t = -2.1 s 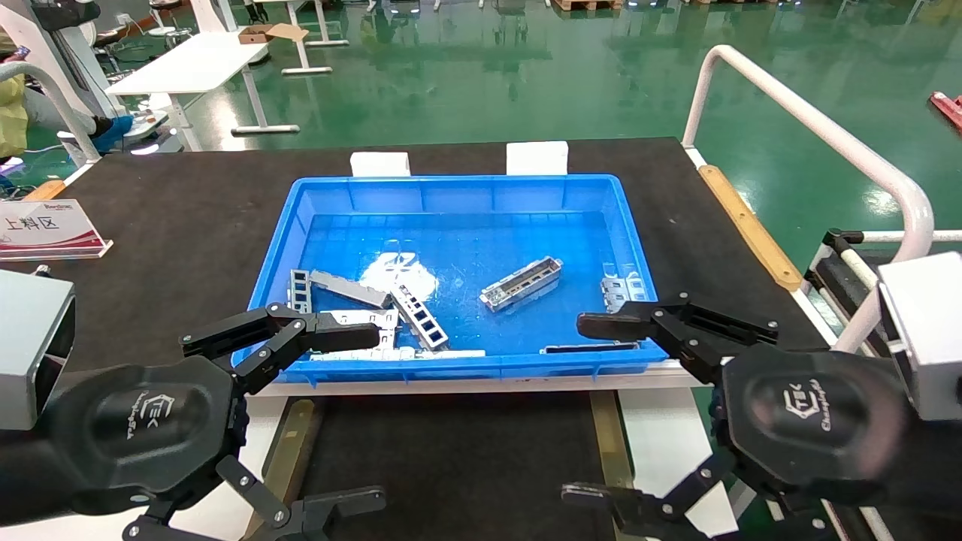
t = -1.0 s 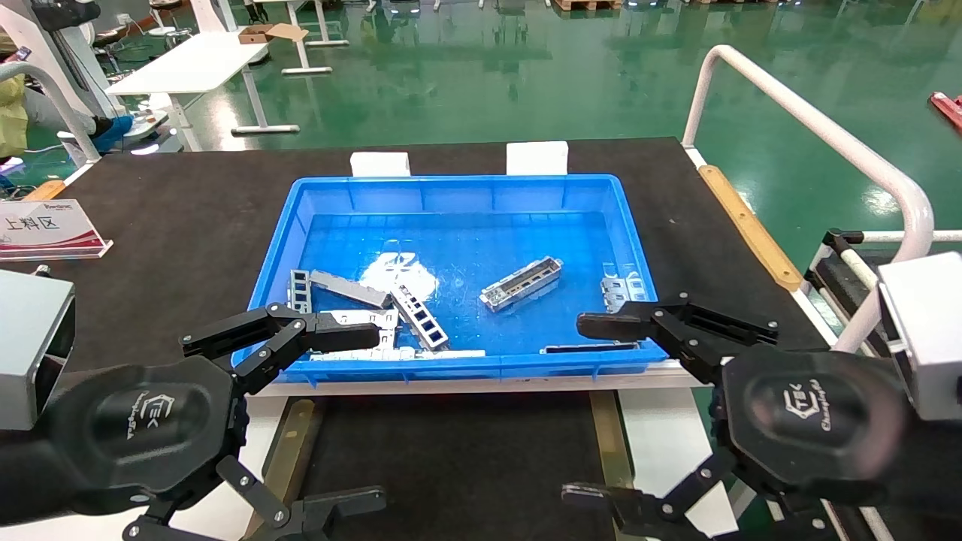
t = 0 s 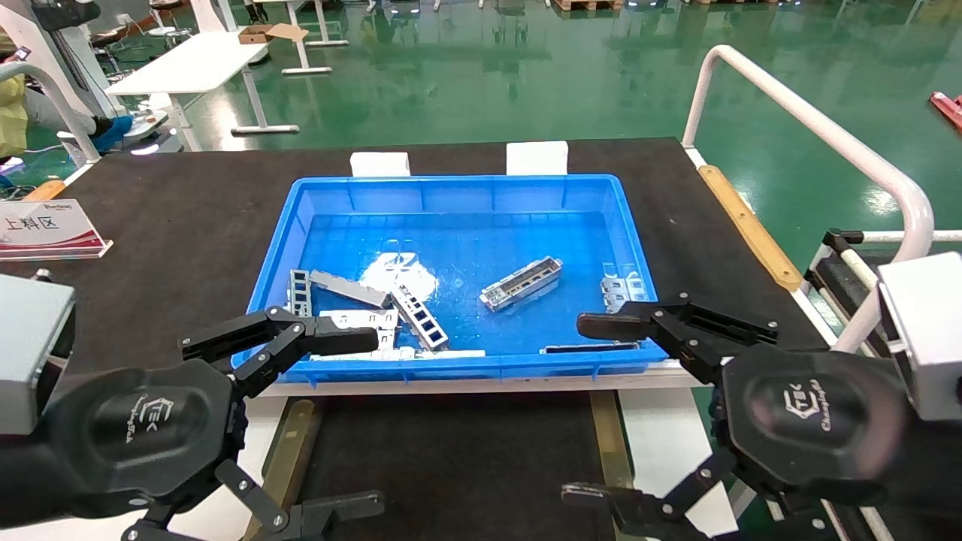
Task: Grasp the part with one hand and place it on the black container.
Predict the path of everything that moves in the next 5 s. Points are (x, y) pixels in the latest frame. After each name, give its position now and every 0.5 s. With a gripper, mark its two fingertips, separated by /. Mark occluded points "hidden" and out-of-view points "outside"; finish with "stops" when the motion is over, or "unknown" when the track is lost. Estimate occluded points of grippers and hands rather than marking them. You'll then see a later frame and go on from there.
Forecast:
grey slotted metal bracket: (522, 283) (522, 283) (522, 283) (522, 283) (522, 283) (522, 283) (522, 283) (526, 272) (532, 255) (539, 238) (551, 258)
robot's left gripper: (376, 457)/(370, 339) (419, 409)/(402, 308) (486, 337)/(458, 261) (539, 279)/(506, 220) (550, 276)/(516, 228) (531, 284)/(496, 242) (530, 293)/(495, 253) (525, 305)/(495, 274) (515, 304)/(499, 288) (521, 276)/(510, 266) (553, 231)/(542, 219)
robot's right gripper: (620, 473)/(622, 347) (620, 473)/(622, 347) (620, 473)/(622, 347) (620, 473)/(622, 347) (620, 473)/(622, 347) (620, 473)/(622, 347) (619, 472)/(622, 347) (610, 458)/(614, 355) (598, 428)/(601, 376) (595, 408)/(596, 394) (595, 404)/(595, 398)

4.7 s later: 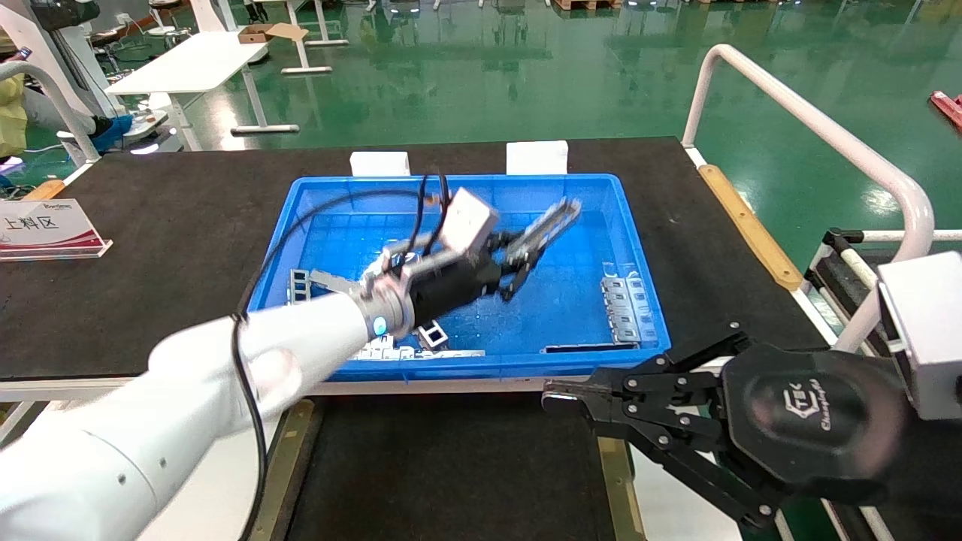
grey slotted metal bracket: (541, 231) (557, 275) (573, 319) (552, 458) (516, 520) (489, 499) (474, 473) (480, 463) (495, 472) (492, 470) (484, 470)
robot's left gripper: (532, 252)/(521, 242) (557, 235)/(547, 221) (544, 314)/(536, 297) (517, 487)/(510, 467) outside (482, 519)/(468, 513) (477, 497)/(464, 495) (485, 490)/(472, 490) (496, 500)/(483, 500) (494, 495)/(481, 495) (487, 494)/(475, 494)

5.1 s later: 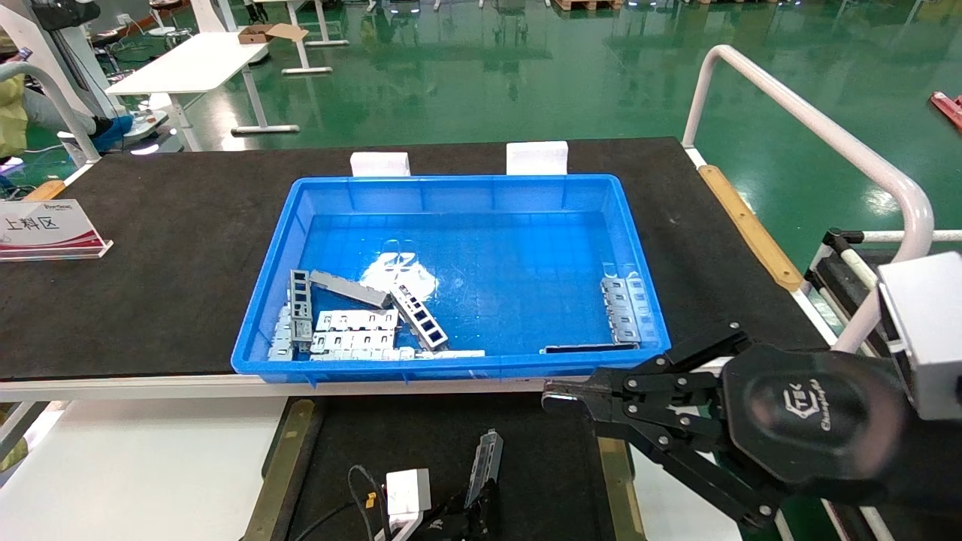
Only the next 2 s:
robot's left gripper: (486, 495)/(473, 495) (482, 498)/(467, 498) (478, 488)/(452, 489) (492, 480)/(448, 476) (518, 518)/(468, 494)
robot's right gripper: (595, 404)/(595, 398) (595, 406)/(596, 395) (597, 425)/(600, 379) (608, 454)/(611, 358) (619, 471)/(621, 348)

